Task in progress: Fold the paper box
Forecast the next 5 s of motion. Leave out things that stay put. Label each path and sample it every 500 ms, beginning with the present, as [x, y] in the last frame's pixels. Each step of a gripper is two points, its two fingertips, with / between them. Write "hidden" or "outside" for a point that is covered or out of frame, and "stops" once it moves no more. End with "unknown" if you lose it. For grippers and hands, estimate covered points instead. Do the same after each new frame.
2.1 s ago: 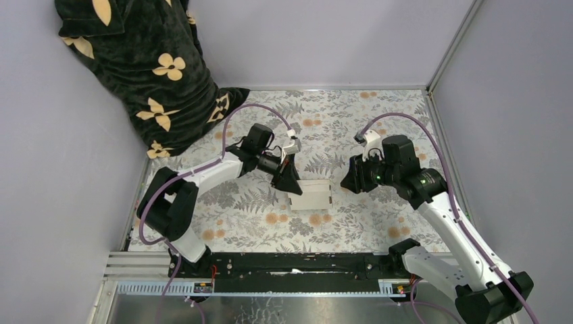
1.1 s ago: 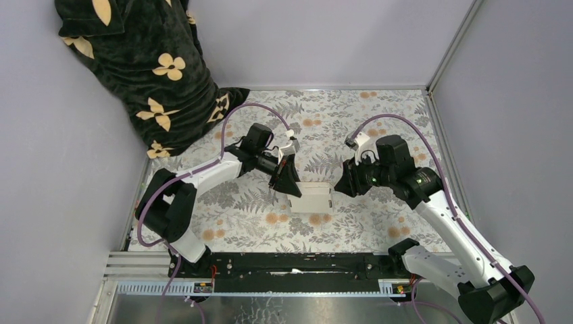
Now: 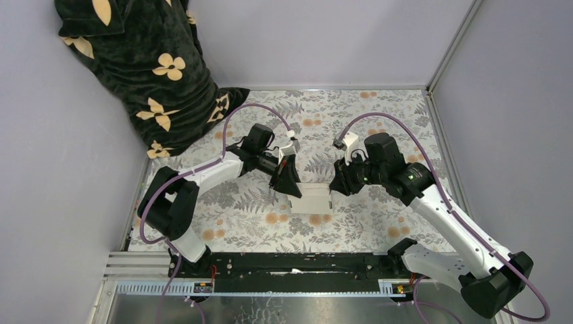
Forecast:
white paper box: [311, 199] [311, 199] [311, 198] [313, 196] [315, 195] [314, 188] [314, 186] [315, 185] [316, 182] stops
robot's left gripper: [305, 191]/[303, 194] [305, 191]/[303, 194] [305, 191]/[303, 194] [307, 187]/[307, 190] [309, 187]/[310, 191] [309, 182]/[310, 185] [308, 181]/[310, 185] [310, 177]/[311, 181] stops
robot's right gripper: [330, 186]/[334, 182] [330, 185]/[332, 182] [330, 184]/[331, 183] [332, 182]/[332, 182] [334, 182]/[334, 182] [335, 185]/[335, 185] [333, 182]/[338, 180] [340, 173]/[351, 167] [336, 173]/[343, 168] [334, 169]/[340, 163] [337, 167]/[342, 163]

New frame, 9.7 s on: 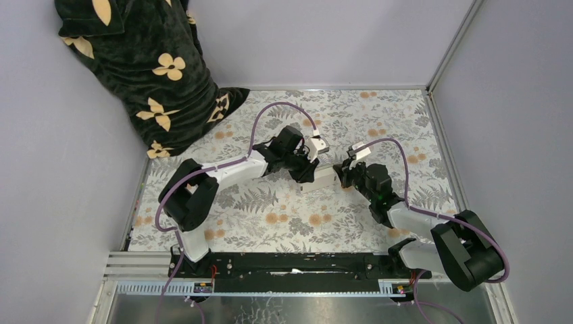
robot's left gripper: [310, 174]/[312, 177] [306, 173]/[308, 177] [306, 172]/[308, 176] [306, 173]/[308, 177] [305, 172]/[307, 176] [305, 172]/[307, 175] [305, 172]/[308, 175] [304, 169]/[307, 172] [302, 168]/[306, 171] [293, 146]/[298, 149] [299, 149]/[303, 150]

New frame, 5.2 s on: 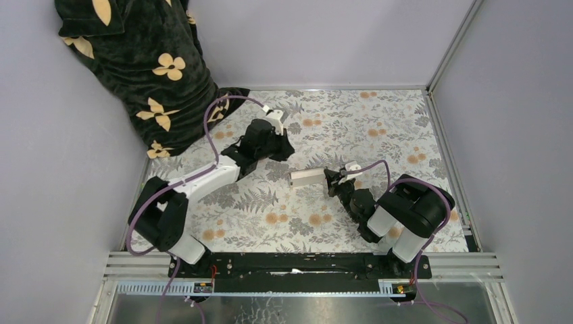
robot's left gripper: [293, 149]/[293, 149] [282, 162]/[285, 162] [282, 171]/[287, 173] [283, 170]/[288, 172] [285, 171]/[291, 174] [287, 170]/[290, 171] [290, 171]/[290, 171] [291, 168]/[291, 168] [293, 163]/[293, 163] stops

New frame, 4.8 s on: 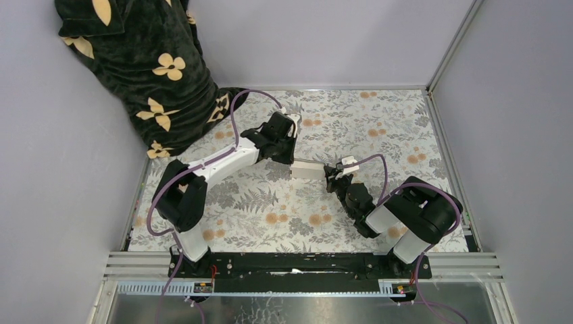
robot's left gripper: [293, 160]/[293, 161] [293, 159]/[293, 159] [292, 159]/[293, 159] [288, 157]/[288, 157] [285, 155]/[286, 155] [285, 153]/[286, 153] [278, 152]/[282, 153] [275, 158]/[280, 159] [278, 161]/[283, 163] [280, 162]/[284, 164] [282, 159]/[284, 160]

